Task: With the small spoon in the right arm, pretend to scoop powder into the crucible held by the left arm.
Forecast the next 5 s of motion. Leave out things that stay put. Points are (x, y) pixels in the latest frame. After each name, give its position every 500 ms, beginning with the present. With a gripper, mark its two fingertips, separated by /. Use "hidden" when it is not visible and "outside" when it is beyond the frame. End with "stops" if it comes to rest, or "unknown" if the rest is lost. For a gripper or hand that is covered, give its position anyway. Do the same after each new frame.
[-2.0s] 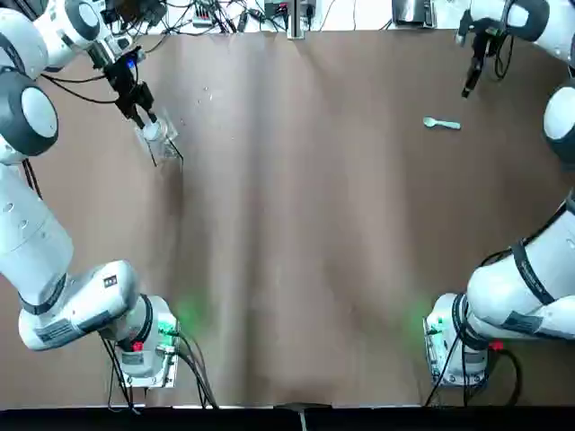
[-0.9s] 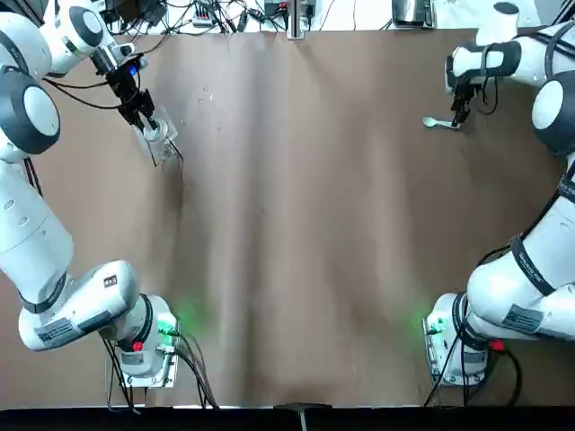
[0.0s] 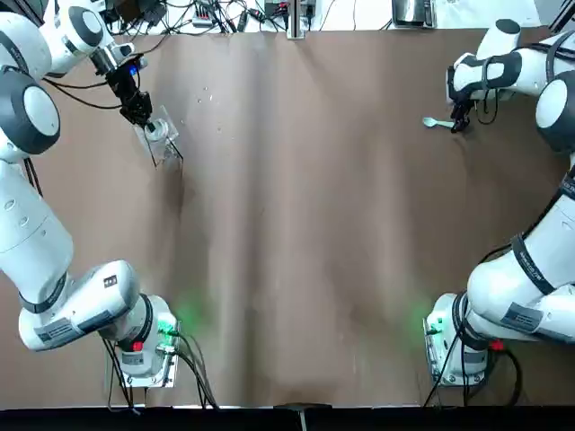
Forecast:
small white crucible: (155, 131) (157, 129) (179, 115) (203, 101) (229, 93) (259, 90) (283, 88) (281, 89) stops
small light blue spoon: (441, 124) (441, 124) (441, 125) (440, 125) (425, 127) (395, 130) (366, 132) (341, 136) (330, 148) (329, 153) (334, 132)
left gripper: (146, 130)/(152, 128) (147, 131)/(152, 128) (170, 120)/(175, 117) (194, 107)/(199, 104) (222, 100)/(226, 97) (251, 99)/(255, 95) (276, 97)/(280, 94) (274, 98)/(278, 94) stops
right gripper: (453, 132)/(456, 123) (451, 132)/(454, 123) (451, 132)/(453, 124) (451, 131)/(453, 124) (435, 134)/(437, 127) (405, 138)/(407, 132) (374, 142)/(377, 137) (346, 148)/(350, 143) (333, 160)/(337, 156) (331, 165)/(336, 161) (337, 144)/(342, 140)

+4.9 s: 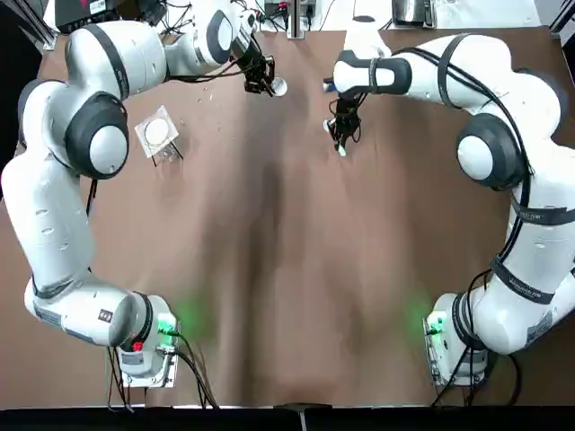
small white crucible: (278, 87) (279, 90) (284, 94) (286, 96) (286, 95) (286, 93) (287, 92) (287, 91) (286, 86) (284, 79) (270, 68)
small light blue spoon: (334, 138) (334, 115) (320, 108) (306, 104) (299, 102) (291, 100) (288, 96) (289, 88) (287, 83) (287, 79) (327, 90)
left gripper: (271, 96)/(275, 92) (272, 99)/(277, 96) (276, 103)/(281, 99) (280, 105)/(284, 101) (280, 104)/(284, 100) (280, 102)/(284, 99) (281, 101)/(285, 97) (282, 99)/(286, 95) (280, 95)/(284, 92) (278, 89)/(281, 86) (264, 78)/(268, 74)
right gripper: (337, 150)/(342, 146) (337, 127)/(342, 124) (321, 121)/(327, 118) (307, 117)/(313, 115) (297, 114)/(304, 114) (288, 111)/(294, 113) (284, 106)/(290, 110) (285, 91)/(291, 97) (284, 85)/(291, 90) (288, 80)/(295, 87) (326, 97)/(333, 101)

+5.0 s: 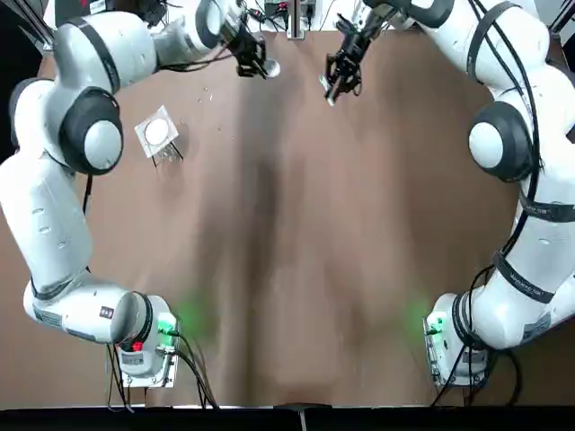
small white crucible: (270, 68) (213, 59) (191, 79) (171, 101) (155, 121) (156, 125) stops
small light blue spoon: (327, 90) (384, 103) (405, 112) (424, 121) (439, 128) stops
left gripper: (264, 78)/(268, 74) (206, 67)/(210, 63) (184, 87)/(188, 82) (164, 108)/(168, 104) (147, 127)/(151, 124) (149, 131)/(153, 128) (150, 133)/(154, 129) (146, 130)/(154, 124) (137, 119)/(152, 105) outside outside
right gripper: (326, 97)/(333, 101) (388, 112)/(394, 108) (412, 120)/(416, 115) (433, 127)/(436, 122) (451, 135)/(453, 128) (450, 136)/(452, 129) (447, 136)/(449, 127) (451, 107)/(453, 98) (446, 75)/(449, 67) (454, 57)/(457, 49) (462, 38)/(466, 30)

